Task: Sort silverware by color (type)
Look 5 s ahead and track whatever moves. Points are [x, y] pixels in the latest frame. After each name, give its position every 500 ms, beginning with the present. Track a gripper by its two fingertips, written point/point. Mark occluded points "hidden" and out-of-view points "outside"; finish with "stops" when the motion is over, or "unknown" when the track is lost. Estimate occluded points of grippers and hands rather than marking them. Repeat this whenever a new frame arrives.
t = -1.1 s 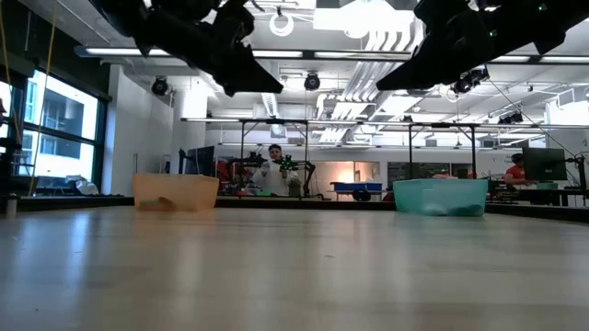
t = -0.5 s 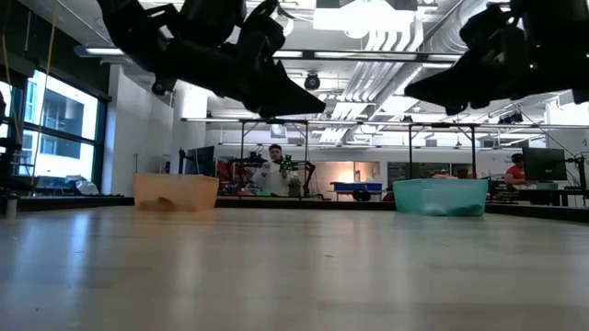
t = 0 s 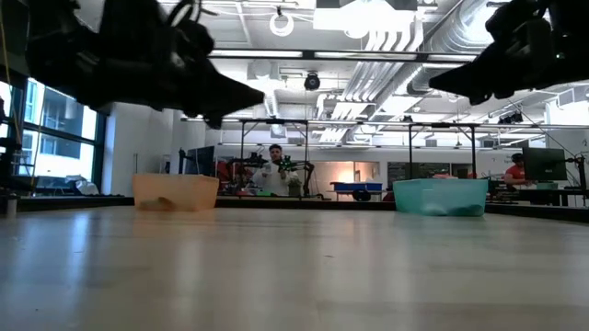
robot's left gripper: [269, 98]/[269, 98] [197, 97]/[197, 97] [182, 91]/[182, 91] [155, 71]/[155, 71] [154, 78]/[154, 78] stops
robot's right gripper: [430, 81]/[430, 81] [446, 90]/[446, 90] [455, 83]/[455, 83] [448, 95]/[448, 95] [448, 99]/[448, 99] stops

